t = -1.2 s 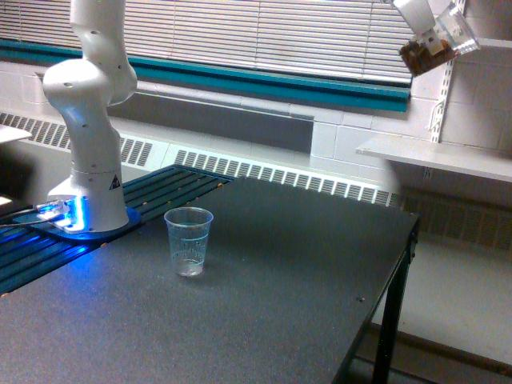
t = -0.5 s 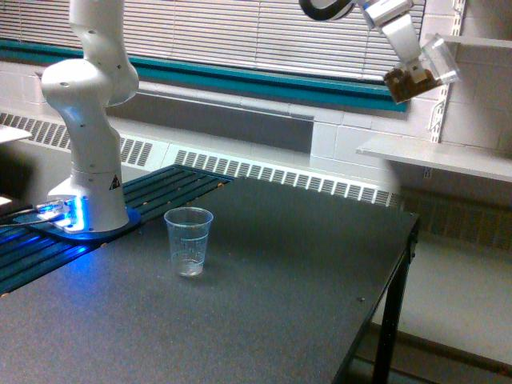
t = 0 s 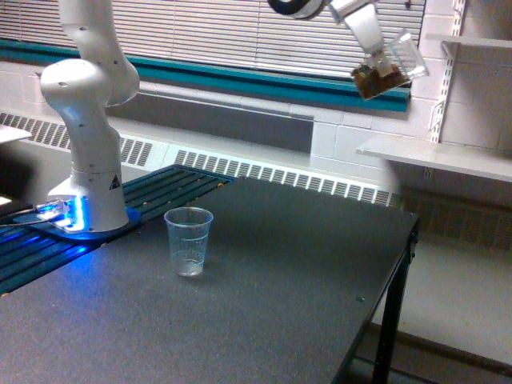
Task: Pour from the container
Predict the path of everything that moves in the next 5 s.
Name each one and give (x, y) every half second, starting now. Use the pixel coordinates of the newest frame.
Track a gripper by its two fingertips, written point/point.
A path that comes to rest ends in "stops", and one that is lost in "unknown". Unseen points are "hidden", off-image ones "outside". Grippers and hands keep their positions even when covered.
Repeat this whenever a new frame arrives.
clear beaker: (389, 67) (344, 73) (301, 79) (263, 87) (226, 99) (202, 109) (186, 113) (171, 113) (162, 122) (160, 134) (160, 143)
brown nuts: (375, 82) (332, 88) (288, 93) (250, 101) (214, 111) (189, 120) (173, 123) (158, 123) (149, 130) (150, 142) (154, 151)
gripper: (388, 77)/(388, 77) (345, 85)/(346, 85) (302, 90)/(303, 90) (265, 99)/(265, 99) (228, 110)/(230, 110) (203, 120)/(205, 120) (187, 123)/(189, 123) (173, 122)/(175, 122) (163, 130)/(166, 130) (160, 142)/(163, 141) (160, 150)/(162, 149)

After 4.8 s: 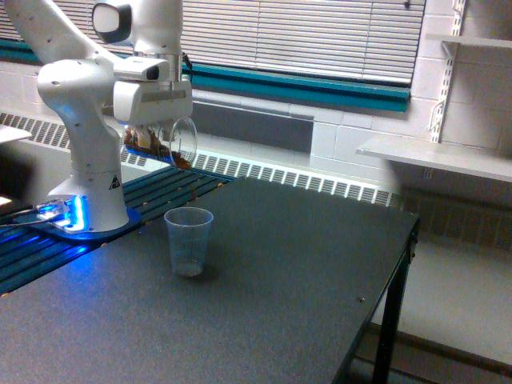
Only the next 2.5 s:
clear beaker: (160, 140) (160, 146) (158, 150) (157, 156) (156, 162) (154, 167)
brown nuts: (153, 149) (156, 155) (164, 169) (177, 206) (188, 250) (191, 261)
gripper: (160, 147)/(163, 146) (160, 152)/(162, 152) (159, 155)/(162, 155) (158, 159)/(161, 159) (157, 165)/(160, 164) (154, 170)/(157, 169)

